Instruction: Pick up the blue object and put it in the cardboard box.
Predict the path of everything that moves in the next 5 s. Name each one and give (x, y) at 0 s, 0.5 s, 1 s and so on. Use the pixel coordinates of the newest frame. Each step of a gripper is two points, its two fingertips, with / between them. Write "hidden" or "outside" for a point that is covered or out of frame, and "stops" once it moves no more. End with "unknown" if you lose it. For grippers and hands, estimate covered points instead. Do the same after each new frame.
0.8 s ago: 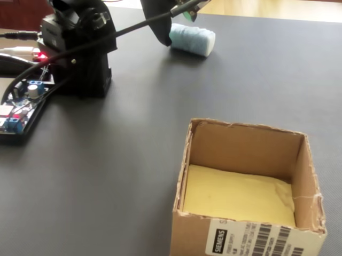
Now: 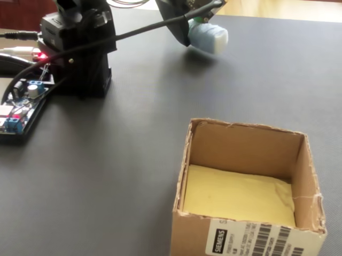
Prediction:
light blue thread spool: (206, 37) (219, 40) (231, 44) (245, 62) (266, 100) (239, 168) (227, 196) stops
black gripper: (187, 46)/(206, 27) (216, 35)/(213, 39) (244, 29)/(220, 50) (269, 46)/(231, 59) (301, 76)/(261, 85) (294, 97)/(264, 111) (300, 77)/(272, 98) (306, 33)/(274, 62) (263, 21)/(236, 53) (227, 45)/(201, 75) (218, 55)/(192, 83)

